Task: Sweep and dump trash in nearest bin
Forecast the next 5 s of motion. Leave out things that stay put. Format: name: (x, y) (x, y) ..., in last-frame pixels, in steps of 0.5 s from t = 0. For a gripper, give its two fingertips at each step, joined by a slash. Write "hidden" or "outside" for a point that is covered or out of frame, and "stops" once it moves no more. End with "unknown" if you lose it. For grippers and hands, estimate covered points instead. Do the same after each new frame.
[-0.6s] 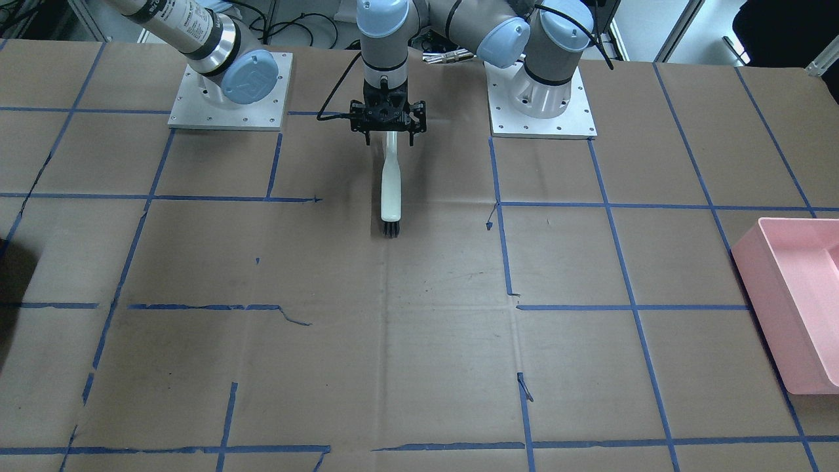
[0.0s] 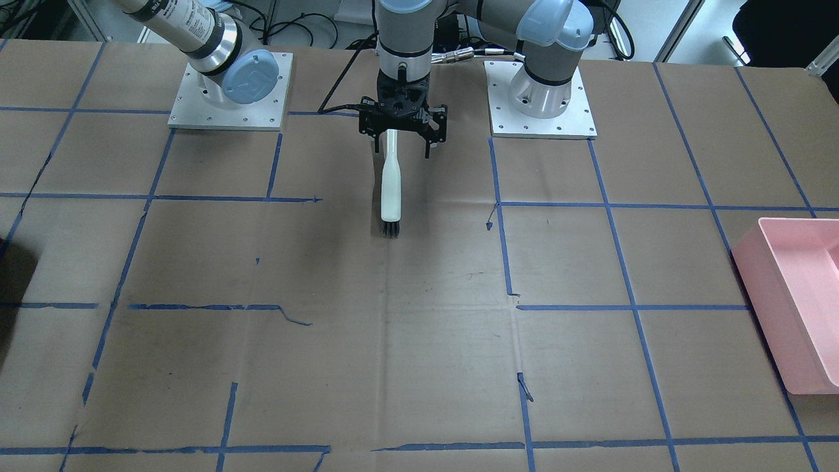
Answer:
pale green dustpan: hidden hidden hidden hidden hidden hidden (52, 248) (169, 273) (273, 299) (359, 327) (391, 337)
robot's left gripper: (424, 156)/(379, 151) (478, 164)/(425, 155) (537, 157)/(478, 150) (578, 163)/(516, 156) (580, 164)/(518, 157) (577, 167)/(516, 160) stops
robot's right gripper: outside outside outside outside outside outside outside (146, 186)/(121, 193) (272, 208)/(250, 212) (367, 246)/(347, 247) (407, 261)/(389, 261)

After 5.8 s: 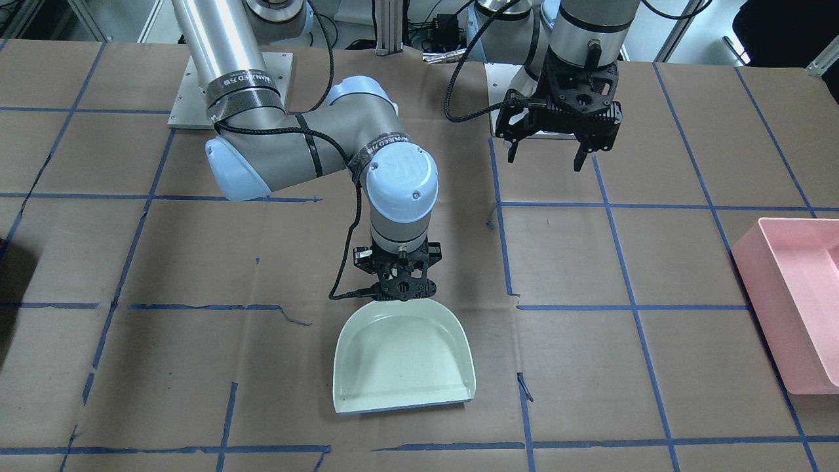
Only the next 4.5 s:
pale green dustpan: (402, 341) (401, 352) (399, 361) (396, 366) stops
robot's right gripper: (405, 272)/(388, 273) (404, 287)/(387, 288) (403, 293)/(387, 294) (403, 300)/(387, 300) (404, 304)/(380, 305) (417, 306)/(366, 308) (404, 293)/(350, 294) (339, 266)/(279, 269) (258, 221)/(192, 225) (225, 178)/(160, 179)

